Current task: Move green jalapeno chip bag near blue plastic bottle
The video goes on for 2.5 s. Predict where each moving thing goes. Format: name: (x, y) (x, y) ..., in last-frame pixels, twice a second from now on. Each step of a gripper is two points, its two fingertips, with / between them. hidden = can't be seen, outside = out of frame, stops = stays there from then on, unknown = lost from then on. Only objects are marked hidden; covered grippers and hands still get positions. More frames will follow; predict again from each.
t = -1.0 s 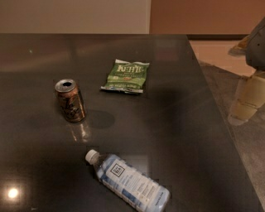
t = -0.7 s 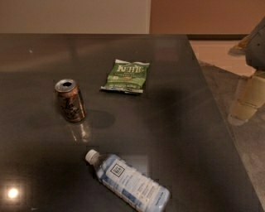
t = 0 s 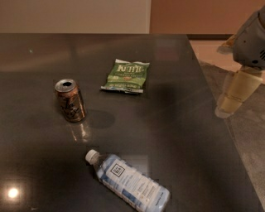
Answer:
robot gripper: (222, 114)/(220, 50) (204, 108)/(204, 49) (183, 105)/(185, 51) (168, 108)/(171, 57) (166, 117)/(167, 69) (164, 123)/(164, 77)

